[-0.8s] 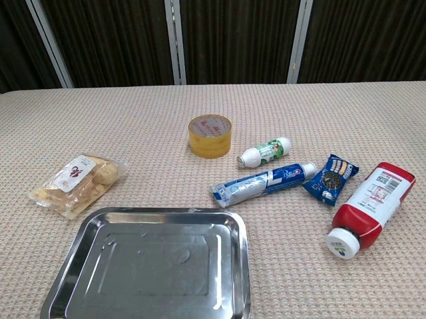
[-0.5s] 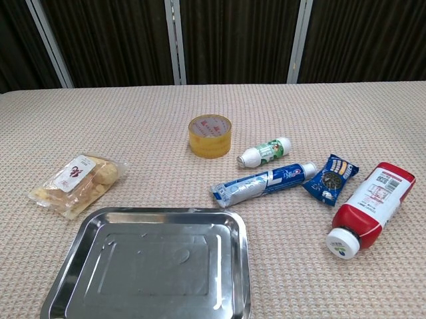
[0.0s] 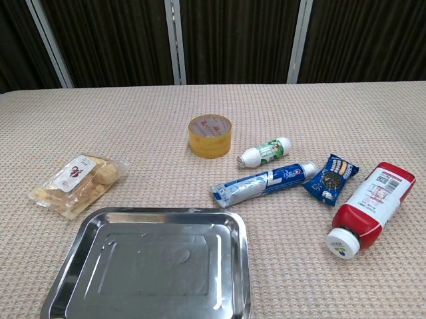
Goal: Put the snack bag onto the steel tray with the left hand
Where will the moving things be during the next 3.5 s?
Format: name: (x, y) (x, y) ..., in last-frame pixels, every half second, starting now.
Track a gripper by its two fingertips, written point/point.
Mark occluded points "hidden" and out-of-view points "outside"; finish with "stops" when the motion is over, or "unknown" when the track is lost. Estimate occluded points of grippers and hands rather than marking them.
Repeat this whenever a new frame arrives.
clear snack bag with white label: (79, 184) (79, 184) (79, 184) (79, 184) (79, 184) (81, 185) (85, 149) (108, 205)
left gripper: outside outside outside (63, 136)/(21, 201) (85, 150)/(47, 213) (97, 160)/(71, 211) (95, 122)/(68, 173) (125, 173)/(76, 232)

